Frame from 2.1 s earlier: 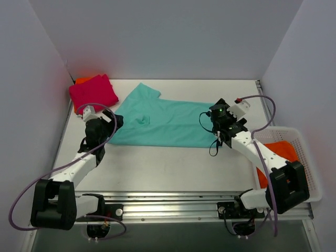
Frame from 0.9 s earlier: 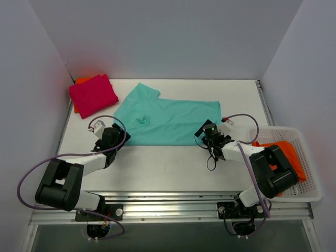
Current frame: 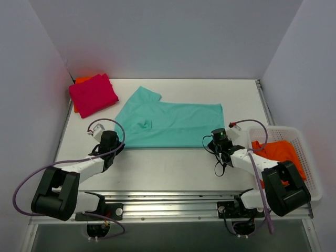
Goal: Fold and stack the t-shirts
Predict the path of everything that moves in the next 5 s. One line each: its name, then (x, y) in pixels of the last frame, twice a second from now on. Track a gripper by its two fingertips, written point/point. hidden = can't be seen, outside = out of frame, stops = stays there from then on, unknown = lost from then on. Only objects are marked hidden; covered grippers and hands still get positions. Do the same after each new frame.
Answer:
teal t-shirt: (165, 123) (167, 134) stops
robot's left gripper: (121, 143)/(121, 143) (118, 158)/(128, 149) (115, 131)/(128, 123) (125, 87)/(136, 83) (134, 96)/(145, 92) (137, 97)/(147, 94) (139, 98)/(145, 96) (142, 99)/(142, 99) stops
robot's right gripper: (211, 143)/(212, 144) (211, 142)/(225, 154) (210, 126)/(227, 136) (204, 129)/(221, 138) (206, 129)/(223, 137) (209, 128)/(226, 137) (211, 129)/(228, 138) (209, 123)/(225, 132) (220, 113)/(233, 124) (216, 106)/(226, 115) (219, 112)/(220, 113)

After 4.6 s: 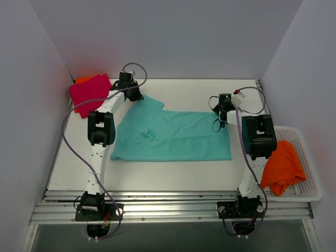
teal t-shirt: (167, 134) (168, 133) (170, 133) (172, 133) (174, 135) (175, 140) (175, 142) (175, 142) (176, 141) (176, 138) (176, 137)
robot's left gripper: (143, 99)/(143, 99) (143, 99)/(143, 99) (141, 102)/(141, 102) (140, 99)/(140, 99) (140, 114)/(140, 114) (141, 141)/(145, 141) (122, 147)/(138, 142) (123, 139)/(131, 135) (126, 135)/(129, 133) (126, 134)/(128, 132) (126, 132)/(128, 130)
robot's right gripper: (218, 110)/(222, 113) (219, 112)/(220, 113) (219, 105)/(220, 106) (218, 107)/(219, 108) (222, 111)/(223, 112) (224, 125)/(230, 130) (225, 122)/(238, 135) (221, 126)/(233, 137) (223, 124)/(232, 133) (222, 119)/(230, 126) (221, 113)/(229, 121)

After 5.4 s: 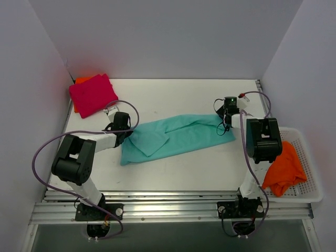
teal t-shirt: (175, 137) (175, 135) (177, 131) (176, 129) (176, 129) (176, 129) (178, 126) (168, 122) (160, 117) (157, 125) (159, 130)
robot's left gripper: (126, 131)/(127, 131) (125, 127)/(125, 127) (124, 125)/(124, 125) (115, 126)/(128, 118) (120, 122)/(134, 114) (127, 141)/(139, 133) (136, 132)/(138, 130) (130, 112)/(130, 112) (142, 92)/(142, 92) (161, 95)/(161, 95) (163, 95)/(171, 90)
robot's right gripper: (221, 113)/(225, 117) (223, 114)/(223, 115) (227, 107)/(227, 108) (224, 98)/(230, 105) (226, 104)/(236, 114) (226, 109)/(235, 119) (228, 114)/(229, 114) (221, 124)/(222, 124) (189, 143)/(190, 143) (159, 168)/(160, 168) (144, 170)/(163, 171)

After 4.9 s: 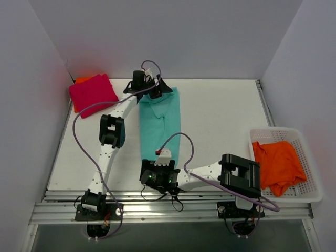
teal t-shirt: (160, 129) (159, 132) (159, 132) (159, 132) (157, 132) (154, 131) stops
robot's left gripper: (164, 95)/(172, 91) (139, 78)/(150, 73) (137, 142)/(152, 138) (139, 165)/(154, 161) (150, 160)/(157, 158) (140, 150)/(144, 149) (130, 163)/(145, 157) (122, 174)/(137, 167) (131, 170)/(136, 167) (137, 160)/(137, 160) (136, 152)/(153, 149)
robot's right gripper: (143, 171)/(162, 171) (155, 161)/(177, 163) (176, 148)/(197, 151) (178, 143)/(197, 148) (177, 147)/(196, 151) (178, 143)/(196, 148) (178, 146)/(196, 150) (177, 147)/(195, 152) (177, 147)/(195, 152) (180, 148)/(198, 152) (183, 147)/(201, 152)

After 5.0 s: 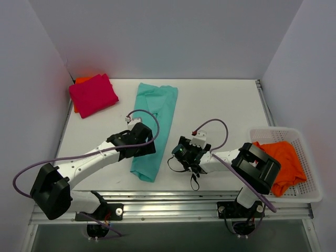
robot's left gripper: (135, 153)/(152, 150) (128, 166)/(145, 162) (126, 169)/(141, 163) (122, 172)/(134, 164) (118, 175)/(132, 167) (126, 170)/(130, 168) (129, 169)/(129, 169) (146, 167)/(146, 167) (150, 167)/(150, 167) (146, 169)/(146, 169) (141, 171)/(144, 170)
robot's right gripper: (183, 147)/(201, 152) (183, 146)/(200, 151) (182, 145)/(200, 150) (181, 145)/(199, 150) (181, 144)/(198, 149) (181, 143)/(198, 148) (178, 146)/(196, 150) (159, 170)/(176, 169) (164, 176)/(180, 177) (168, 176)/(169, 176) (169, 176)/(170, 176)

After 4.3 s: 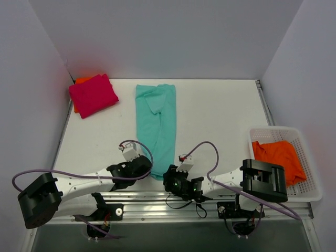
teal t-shirt: (156, 129) (156, 129) (156, 129) (156, 127) (156, 126) (156, 124) (156, 125) (156, 128) (157, 127) (157, 123) (158, 121)
robot's left gripper: (148, 168)/(148, 168) (142, 171)/(146, 169) (141, 172)/(144, 171) (143, 171)/(146, 170) (145, 170)/(148, 168) (151, 165)/(151, 165) (147, 168)/(147, 168) (140, 173)/(140, 173) (144, 167)/(144, 167) (141, 151)/(141, 151) (143, 140)/(143, 140)
robot's right gripper: (164, 175)/(171, 176) (169, 176)/(170, 176) (170, 176)/(171, 176) (170, 173)/(171, 173) (170, 171)/(171, 171) (169, 170)/(170, 170) (170, 169)/(171, 170) (174, 170)/(174, 171) (179, 165)/(180, 165) (179, 147)/(180, 147) (179, 136)/(180, 136)

